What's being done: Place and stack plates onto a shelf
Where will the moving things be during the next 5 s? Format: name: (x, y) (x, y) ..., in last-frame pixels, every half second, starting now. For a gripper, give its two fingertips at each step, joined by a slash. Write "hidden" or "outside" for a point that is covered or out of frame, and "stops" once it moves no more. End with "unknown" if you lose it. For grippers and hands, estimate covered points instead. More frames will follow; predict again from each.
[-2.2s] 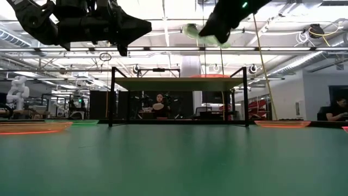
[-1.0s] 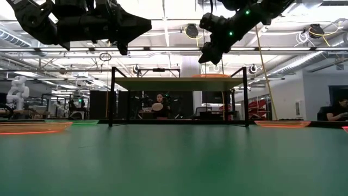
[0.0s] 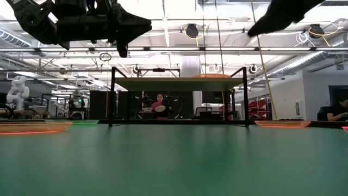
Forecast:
robot's left gripper: (152, 27)/(151, 23) (138, 42)/(139, 40) (84, 61)/(82, 58) outside outside outside outside outside (77, 35)/(77, 35) (137, 37)/(137, 37) (170, 29)/(170, 28)
robot's right gripper: (249, 33)/(249, 35) (266, 24)/(264, 28) (264, 19)/(262, 24) (265, 6)/(262, 13) (265, 7)/(262, 14) (265, 7)/(262, 14) (265, 7)/(262, 14) (265, 7)/(262, 14) outside/(262, 1) outside outside

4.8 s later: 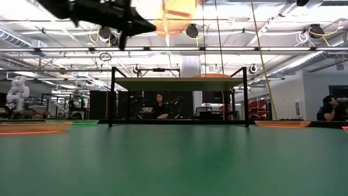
translucent orange plate: (176, 12) (205, 36) (211, 53) (210, 56) (207, 57) (208, 63) (208, 70) (209, 72) (209, 73) (209, 73) (210, 75)
robot's left gripper: (157, 28)/(157, 28) (185, 41)/(185, 41) (189, 58)/(190, 57) (184, 61)/(185, 60) (185, 59)/(186, 58) (186, 57)/(187, 57) (184, 59)/(187, 56) (187, 55)/(190, 51) (200, 53)/(202, 50) (204, 71)/(206, 68) (203, 68)/(205, 65)

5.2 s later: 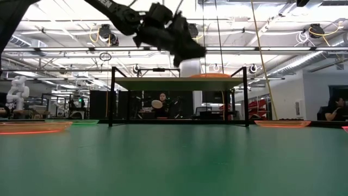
robot's left gripper: (204, 54)/(205, 50) (174, 6)/(174, 0) outside (133, 29)/(132, 23) (130, 35)/(129, 29) (130, 36)/(129, 30) (130, 38)/(129, 33) (130, 39)/(129, 34) stops
robot's right gripper: outside outside outside outside outside outside/(260, 3) (256, 13)/(260, 10) (221, 16)/(222, 17) (248, 70)/(249, 68) (278, 106)/(281, 103) (280, 116)/(283, 113)

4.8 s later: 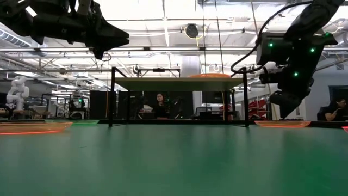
translucent orange plate: (282, 124) (282, 124) (287, 123) (278, 112) (225, 51) (197, 37) (169, 52) (162, 65) (161, 72) (161, 76) (161, 76)
robot's left gripper: (130, 41)/(129, 36) (129, 41)/(129, 36) (129, 42)/(129, 36) (129, 43)/(129, 38) (129, 43)/(129, 37) (130, 46)/(130, 41) (131, 52)/(132, 47) (131, 53)/(131, 48) (131, 53)/(131, 48) (124, 71)/(125, 68) (108, 84)/(111, 83)
robot's right gripper: (282, 111)/(285, 108) (282, 122)/(285, 119) (281, 121)/(281, 120) (261, 100)/(261, 100) (234, 13)/(234, 13) (199, 6)/(199, 6) (165, 32)/(165, 32) (157, 56)/(157, 56) (156, 54)/(157, 55) (175, 6)/(176, 9) outside

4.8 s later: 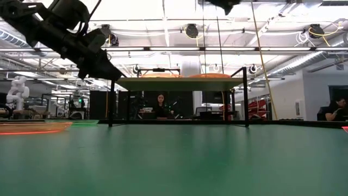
translucent green plate: (72, 122) (72, 122) (72, 122) (72, 122) (71, 122) (69, 119) (71, 112) (105, 63) (145, 40) (158, 58) (161, 62)
robot's left gripper: (119, 78)/(121, 76) (93, 91)/(97, 90) (73, 119)/(76, 121) (72, 118)/(75, 121) (69, 122)/(72, 125) (71, 126)/(71, 126) (83, 103)/(84, 103) (109, 41)/(110, 40) (155, 23)/(156, 23) (168, 42)/(168, 42) (167, 42)/(169, 42)

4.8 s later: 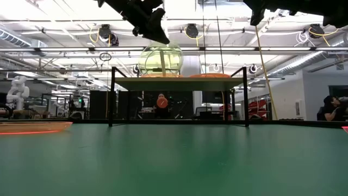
translucent green plate: (161, 60) (161, 65) (161, 70) (162, 74) stops
translucent pink plate: (346, 130) (346, 130) (346, 130) (346, 130) (346, 130) (346, 130) (346, 130) (346, 131) (345, 132) (341, 134) (337, 136)
robot's left gripper: (167, 43)/(169, 42) (168, 41)/(170, 41) (174, 38)/(175, 36) (168, 64)/(169, 63) (166, 64)/(168, 62) (147, 23)/(149, 21) (137, 26)/(138, 22) (137, 29)/(137, 25) (137, 28)/(137, 24) stops
robot's right gripper: outside outside outside outside outside (229, 21)/(229, 24) (246, 14)/(243, 20) (341, 98)/(336, 102) outside outside (235, 57)/(235, 57)

